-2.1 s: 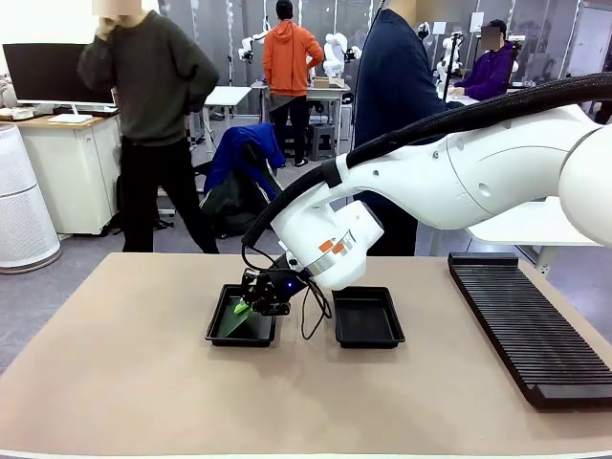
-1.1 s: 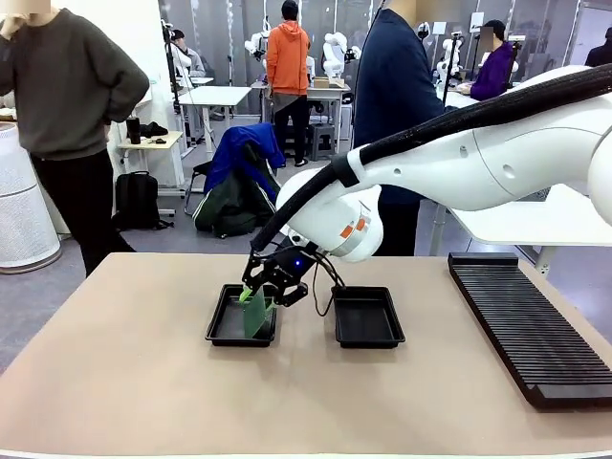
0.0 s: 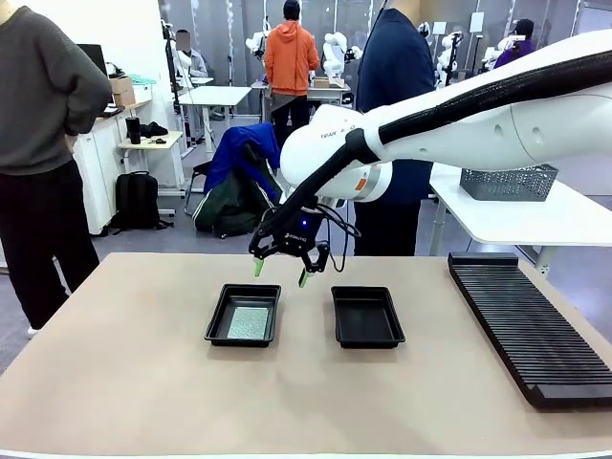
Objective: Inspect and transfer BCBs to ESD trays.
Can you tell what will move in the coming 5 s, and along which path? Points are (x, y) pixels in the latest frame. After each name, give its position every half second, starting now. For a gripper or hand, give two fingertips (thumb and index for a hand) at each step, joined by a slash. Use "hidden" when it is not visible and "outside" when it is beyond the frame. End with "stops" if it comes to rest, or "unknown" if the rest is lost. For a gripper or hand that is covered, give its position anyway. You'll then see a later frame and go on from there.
robot's left gripper: outside outside outside outside outside (87, 107)/(35, 119) (166, 179)/(121, 184) (202, 231)/(161, 234) (226, 257)/(185, 260) (236, 273)/(197, 276) (233, 288)/(194, 289)
robot's right gripper: (298, 285)/(258, 273) (304, 282)/(263, 271) (303, 282)/(263, 271) (303, 282)/(263, 272) (303, 282)/(263, 272) (312, 281)/(273, 264) (331, 291)/(294, 267) (341, 294)/(307, 265) (350, 290)/(319, 260) stops

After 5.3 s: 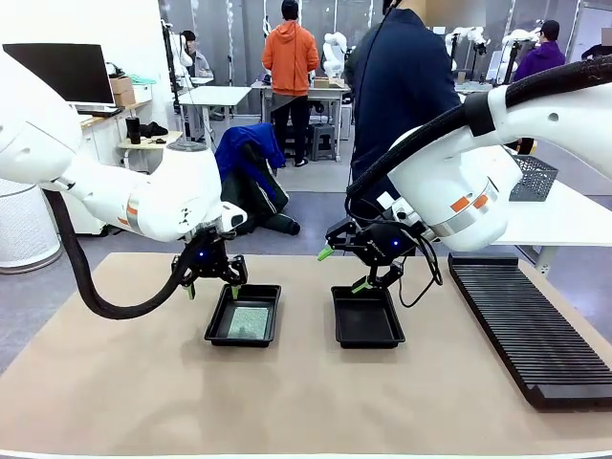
robot's left gripper: (233, 295)/(194, 294) (236, 300)/(197, 299) (236, 301)/(197, 300) (240, 310)/(202, 309) (239, 310)/(203, 309) (233, 312)/(206, 311) (226, 313)/(210, 312) (222, 313)/(214, 312) (219, 312)/(218, 312) stops

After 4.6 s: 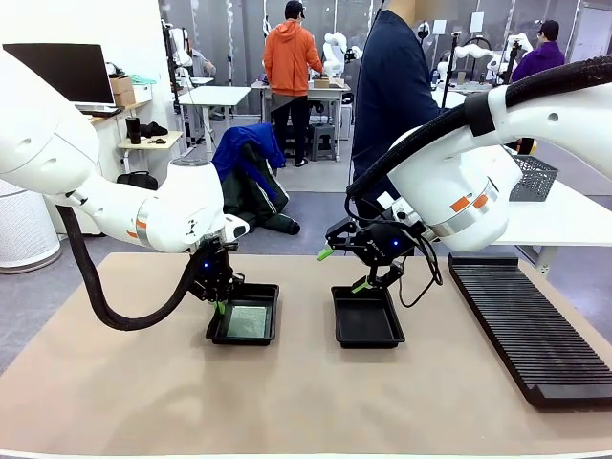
green circuit board: (247, 321) (243, 321) (237, 320) (221, 319) (168, 320) (128, 324) (103, 329) (104, 334) stops
black plastic tray: (244, 314) (240, 314) (235, 312) (218, 311) (166, 311) (126, 314) (99, 319) (102, 324) stops
robot's left gripper: (220, 310)/(219, 310) (219, 310)/(218, 310) (216, 309)/(215, 310) (203, 306)/(202, 307) (155, 306)/(154, 306) (96, 311)/(94, 311) (79, 316)/(78, 316) (81, 321)/(80, 322) (83, 323)/(82, 323) (91, 321)/(73, 324) (88, 314)/(59, 319)

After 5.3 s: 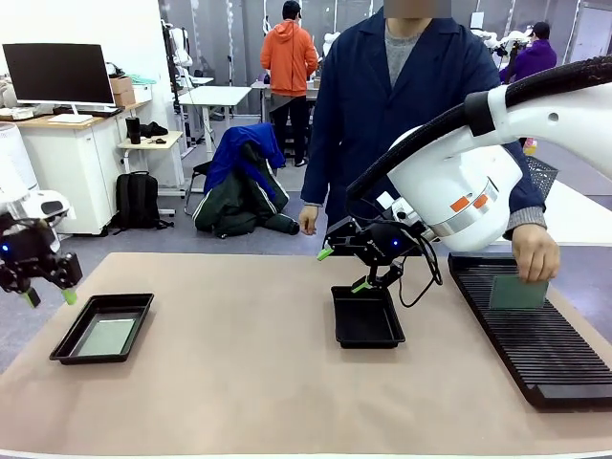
hand on the left: (312, 232)/(307, 234) (316, 235)/(311, 237) (314, 242)/(309, 243) (311, 251)/(305, 252) outside outside (417, 221)/(412, 224) (422, 222)/(417, 225) (427, 225)/(421, 228) stops
hand on the right: (520, 275)/(524, 282) (522, 274)/(531, 286) (519, 228)/(534, 238) outside outside outside outside outside outside outside outside
robot's left gripper: (73, 302)/(40, 305) (55, 274)/(18, 273) (56, 265)/(19, 264) (56, 266)/(19, 265) (56, 266)/(19, 265) (60, 262)/(15, 261) stops
robot's right gripper: (351, 288)/(320, 258) (351, 288)/(320, 258) (351, 288)/(320, 258) (351, 288)/(320, 258) (351, 288)/(320, 258) (351, 288)/(320, 258) (380, 267)/(344, 242) (494, 216)/(452, 200) (598, 211)/(569, 218) outside outside

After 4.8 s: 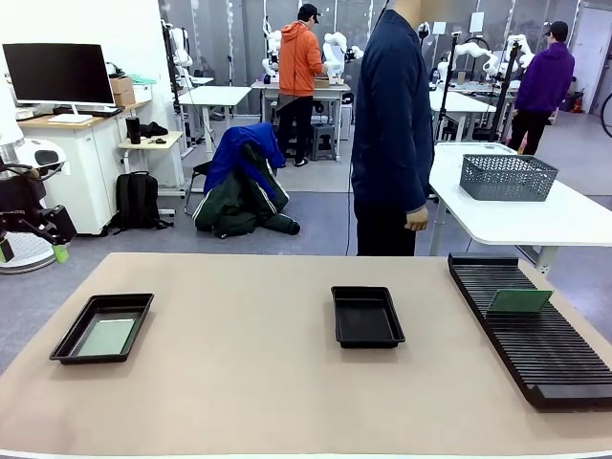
robot's right gripper: outside outside outside outside (580, 225)/(605, 258) (554, 244)/(577, 275) (535, 264)/(556, 294) (528, 275)/(545, 305) (522, 283)/(536, 312) stops

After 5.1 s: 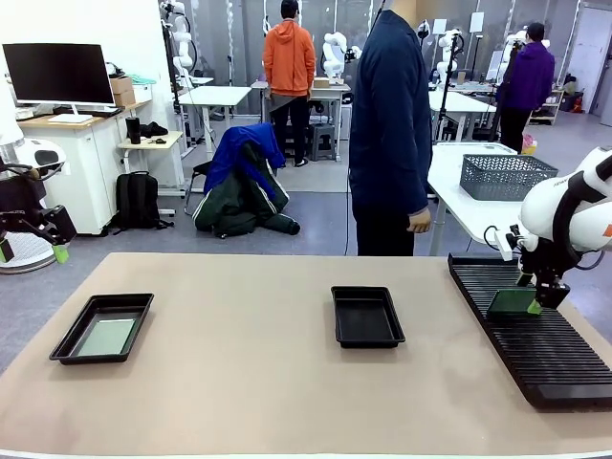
green circuit board: (519, 301) (519, 301) (519, 301) (520, 302) (520, 302) (520, 302) (532, 290) (562, 261) hidden hidden hidden
robot's right gripper: (522, 288)/(532, 311) (524, 293)/(531, 310) (527, 297)/(531, 307) (528, 301)/(530, 304) (530, 300)/(530, 301) (529, 300)/(530, 301) (534, 295)/(534, 296) (578, 254)/(579, 255) outside outside outside

